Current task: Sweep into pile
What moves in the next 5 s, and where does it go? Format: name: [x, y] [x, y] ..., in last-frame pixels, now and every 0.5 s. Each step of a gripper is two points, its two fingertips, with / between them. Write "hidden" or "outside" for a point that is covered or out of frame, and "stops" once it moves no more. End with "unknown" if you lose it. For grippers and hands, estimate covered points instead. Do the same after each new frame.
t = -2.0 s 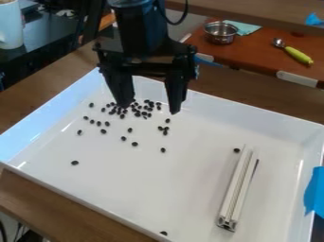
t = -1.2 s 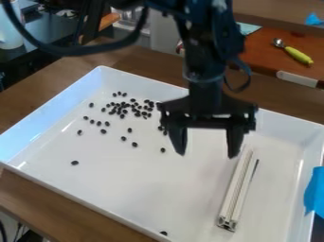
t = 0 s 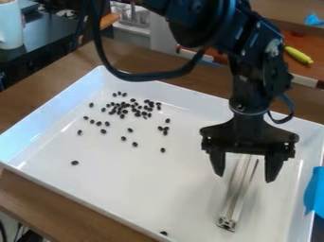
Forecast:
aluminum extrusion bar: [238, 188] [248, 187] [237, 165] [214, 145] [204, 142] [154, 127] [119, 113] [127, 100] [190, 102] [244, 148] [226, 145]
cluster of dark beans: [130, 115] [130, 115] [130, 115] [130, 115] [130, 115] [125, 113] [110, 109] [104, 108] stops
black robot gripper: [220, 176]/[269, 182] [237, 172]/[263, 175] [228, 152]/[248, 153] [207, 133]/[226, 133] [198, 129]/[215, 130] [151, 115]/[166, 117] [116, 98]/[131, 102] [123, 86]/[138, 88] [187, 93]/[204, 93] [239, 135]/[259, 136] [222, 132]/[240, 134]

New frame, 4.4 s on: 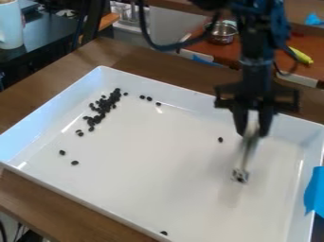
aluminum extrusion bar: [247, 148] [230, 146] [212, 143] [178, 132] [134, 114] [129, 98] [123, 81] [182, 132] [227, 180] [201, 179] [175, 178]
cluster of dark beans: [104, 108] [104, 108] [104, 108] [105, 107] [107, 106] [108, 102] [108, 98] stops
single dark bean: [221, 139] hidden hidden hidden hidden hidden hidden [127, 87] stops
single dark bean: [75, 163] [75, 163] [75, 163] [76, 161] [78, 159] [80, 155] [83, 152] stops
single dark bean: [164, 233] [164, 233] [164, 233] [165, 232] [166, 229] [165, 225] [164, 221] stops
white tray: [173, 157] [173, 157] [173, 157] [174, 156] [175, 154] [176, 152] [178, 150] stops
black robot gripper: [242, 135]/[262, 137] [225, 133]/[244, 135] [209, 130]/[226, 132] [175, 118]/[191, 120] [131, 100]/[145, 102] [126, 83]/[141, 85] [121, 66]/[137, 68] [178, 115]/[196, 117] [221, 163]/[242, 166] [196, 161]/[216, 165] [172, 159]/[191, 163]

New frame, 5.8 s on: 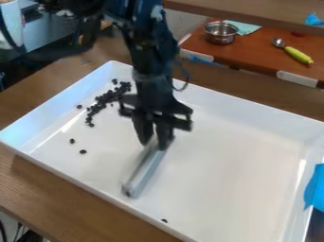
aluminum extrusion bar: [148, 164] [108, 136] [84, 123] [84, 116] [124, 110] [191, 154] [183, 172] [155, 177] [120, 159] [110, 148] [83, 137]
single dark bean: [83, 152] [83, 152] [83, 152] [83, 152] [83, 152] [83, 152] [83, 152] [83, 152] [83, 152] [81, 151] [69, 148]
single dark bean: [164, 221] [164, 221] [164, 221] [164, 221] [164, 221] [164, 221] hidden hidden hidden [79, 178] hidden
black robot gripper: [145, 145]/[163, 150] [108, 118]/[123, 124] [86, 107]/[100, 114] [86, 102]/[99, 109] [123, 91]/[141, 97] [188, 136]/[208, 141] [181, 153]/[200, 159] [155, 158]/[172, 166] [123, 142]/[138, 150] [112, 130]/[126, 138] [86, 120]/[100, 128]

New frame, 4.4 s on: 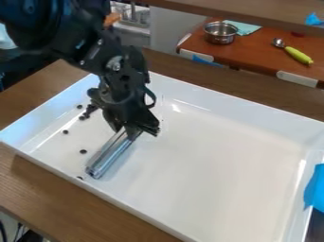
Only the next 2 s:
aluminum extrusion bar: [115, 150] [88, 139] [62, 129] [125, 142] [203, 158]
single dark bean: [83, 152] [72, 148] [60, 145] hidden [60, 145]
black robot gripper: [117, 132]/[132, 140] [92, 122]/[105, 130] [66, 112]/[79, 121] [126, 125]/[142, 133] [200, 142]/[220, 149]

